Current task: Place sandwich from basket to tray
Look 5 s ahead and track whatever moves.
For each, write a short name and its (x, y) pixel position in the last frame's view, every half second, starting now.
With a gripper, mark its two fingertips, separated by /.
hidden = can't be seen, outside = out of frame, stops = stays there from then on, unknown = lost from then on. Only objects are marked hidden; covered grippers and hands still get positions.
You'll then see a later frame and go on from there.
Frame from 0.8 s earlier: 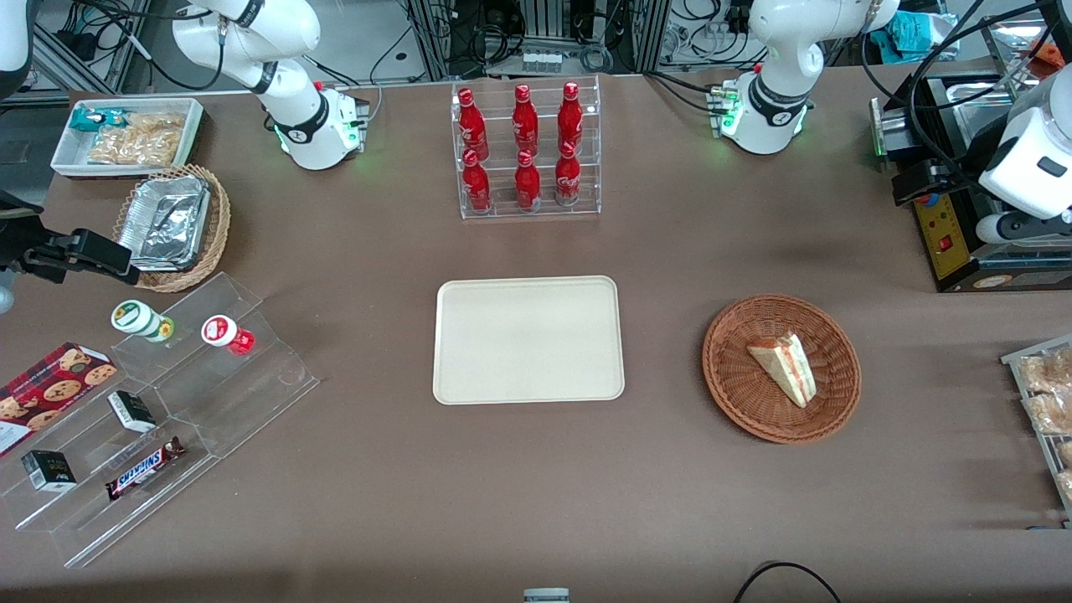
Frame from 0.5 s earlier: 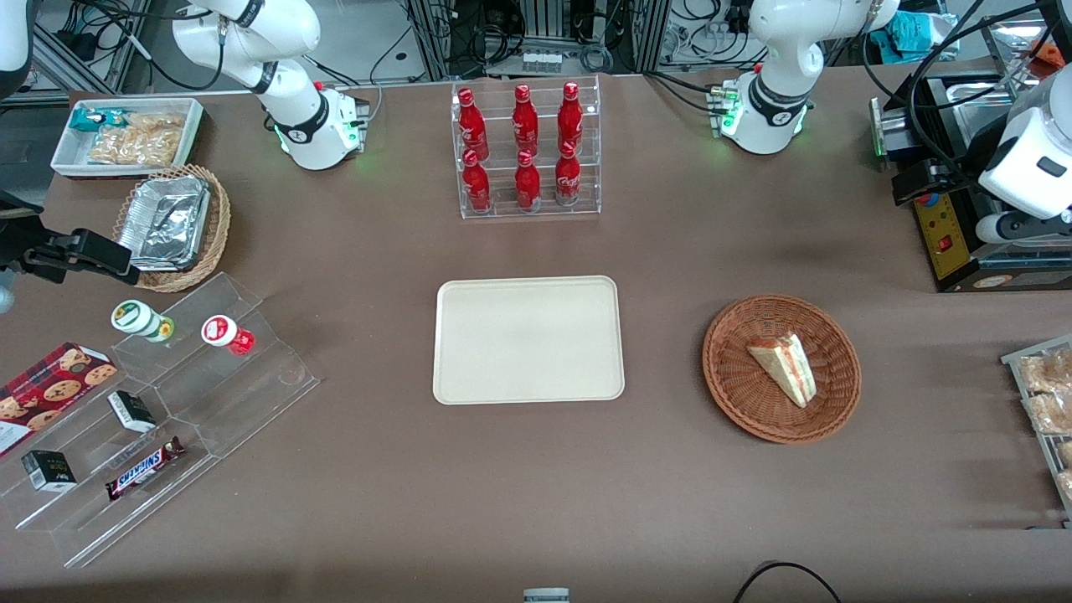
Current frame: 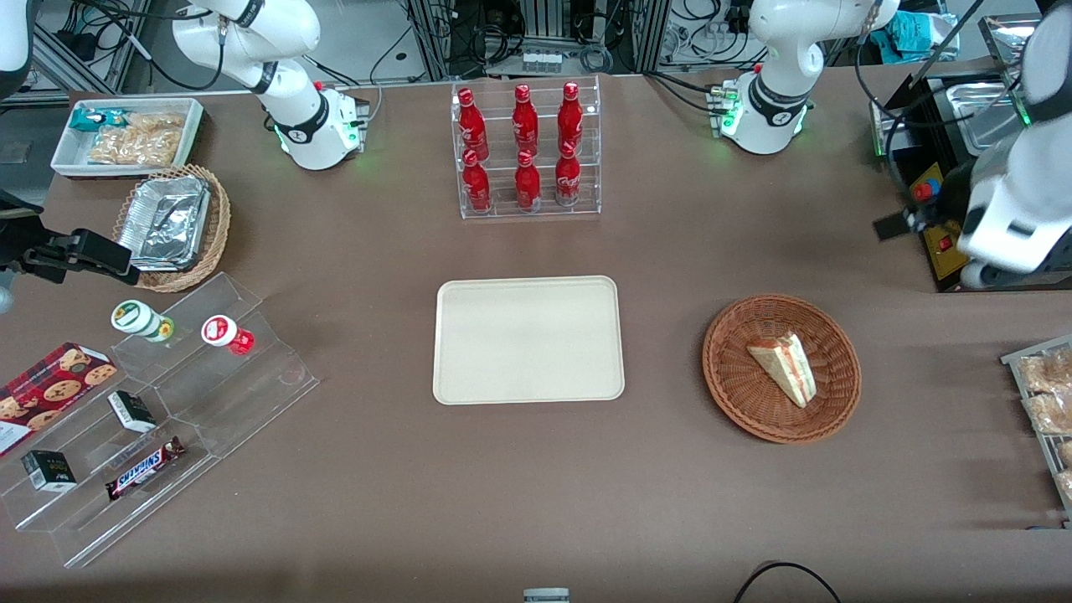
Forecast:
triangular sandwich: (784, 367) (784, 367) (784, 367) (784, 367) (775, 367) (688, 356) (602, 344) (523, 333) stops
gripper: (879, 231)/(941, 205) (816, 324)/(860, 291) (785, 366)/(820, 333) (765, 364)/(796, 335) (771, 360)/(785, 347) (682, 327)/(694, 320) (562, 316)/(575, 312) (519, 312)/(531, 311) (506, 316)/(538, 313) (574, 319)/(625, 310) (730, 294)/(789, 284)

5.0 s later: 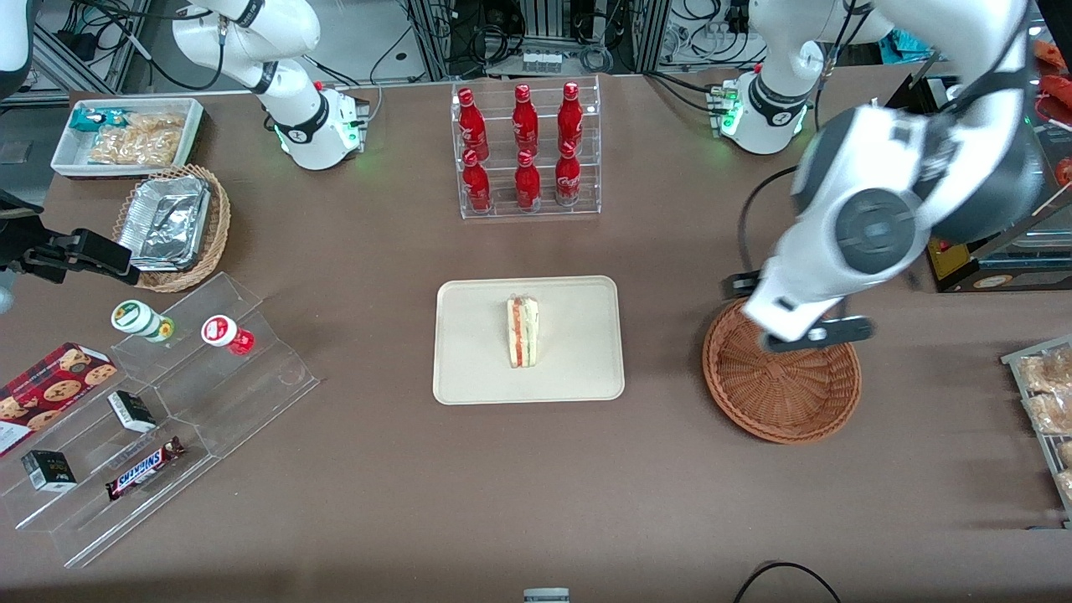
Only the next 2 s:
gripper: (742, 291)/(802, 280) (874, 224)/(942, 208) (886, 192)/(958, 174) (894, 192)/(965, 173) (897, 185)/(969, 166)

